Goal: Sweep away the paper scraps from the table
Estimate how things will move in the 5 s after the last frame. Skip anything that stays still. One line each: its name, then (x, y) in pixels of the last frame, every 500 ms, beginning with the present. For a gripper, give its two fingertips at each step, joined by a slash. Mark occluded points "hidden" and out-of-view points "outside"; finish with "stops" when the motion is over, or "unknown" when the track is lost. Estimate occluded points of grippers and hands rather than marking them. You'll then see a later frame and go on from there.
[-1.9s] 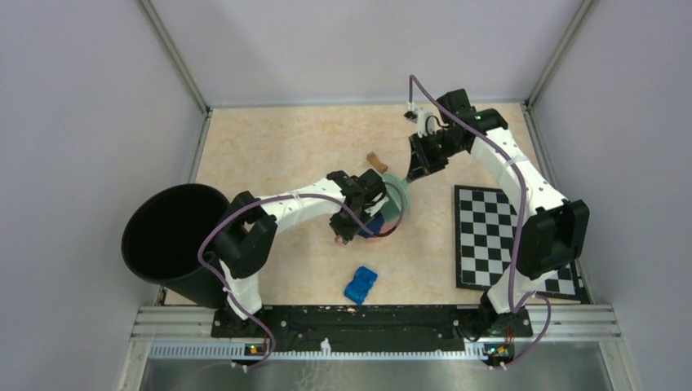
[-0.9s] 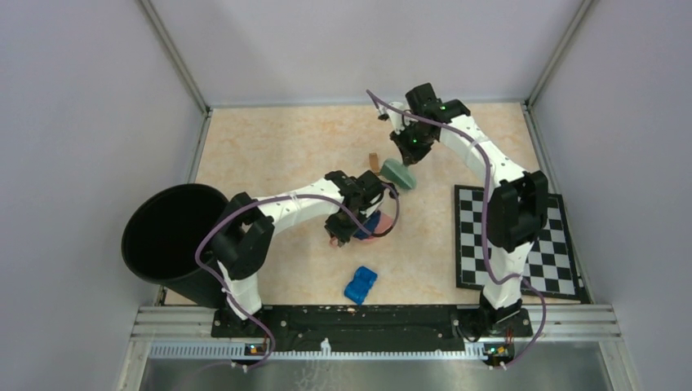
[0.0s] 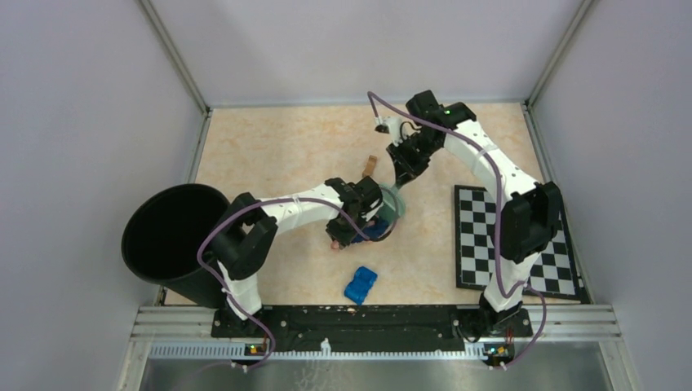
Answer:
pink dustpan: (368, 226) (369, 217) (359, 205) (348, 193) (328, 184) (283, 176) (227, 178) (188, 189) (194, 193) (155, 185) (230, 137)
green hand brush: (391, 201) (389, 167) (400, 169) (411, 171) (417, 174) (414, 176) (412, 178) (411, 180) stops
dark blue paper scraps: (373, 229) (370, 217) (362, 210) (355, 203) (339, 196) (295, 189) (235, 197) (201, 217) (208, 219) hidden hidden
robot's left gripper: (336, 242)/(341, 247) (339, 234)/(345, 238) (341, 233)/(347, 238) (331, 227)/(337, 230) (314, 223)/(321, 225) (290, 227)/(298, 227) (252, 220)/(257, 217) (234, 217)/(233, 212) (240, 215)/(236, 211) (209, 202)/(204, 199) (251, 176)/(255, 173)
robot's right gripper: (399, 184)/(400, 183) (405, 153)/(407, 152) (438, 150)/(440, 150) (435, 162)/(437, 162) (431, 163)/(433, 163) (428, 164)/(429, 163) (426, 167)/(428, 167) stops

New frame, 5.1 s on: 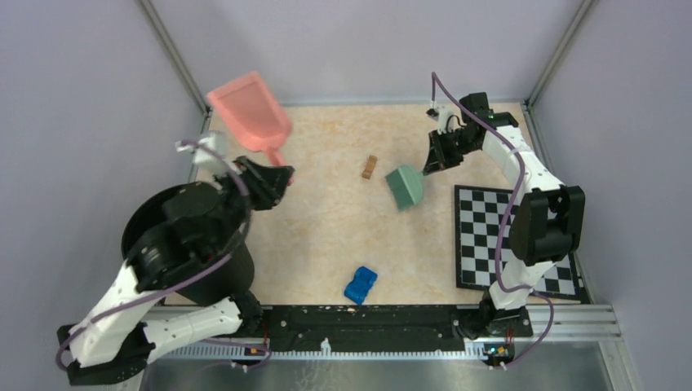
pink dustpan: (255, 121) (331, 157) (345, 202) (338, 172) (333, 175) (338, 183) (340, 191) stops
green hand brush: (410, 184) (416, 186) (422, 188) (425, 189) (429, 188) (435, 181) (432, 174) hidden hidden (415, 208) (415, 208)
robot's left gripper: (286, 169)/(293, 167) (326, 196)/(333, 199) (324, 235)/(330, 238) (328, 203)/(335, 204) (325, 206)/(331, 205) (327, 216)/(334, 215) (318, 207)/(338, 209) (304, 193)/(332, 198) (306, 191)/(333, 197) (311, 192)/(338, 198) (316, 170)/(342, 181)
robot's right gripper: (425, 172)/(427, 172) (430, 175)/(432, 175) (437, 177)/(439, 177) (439, 180)/(441, 179) (443, 178)/(445, 178) (446, 175)/(448, 173) (438, 168)/(440, 167) (430, 172)/(431, 170) (410, 215)/(417, 197) (409, 188)/(430, 168) (422, 156)/(452, 146)

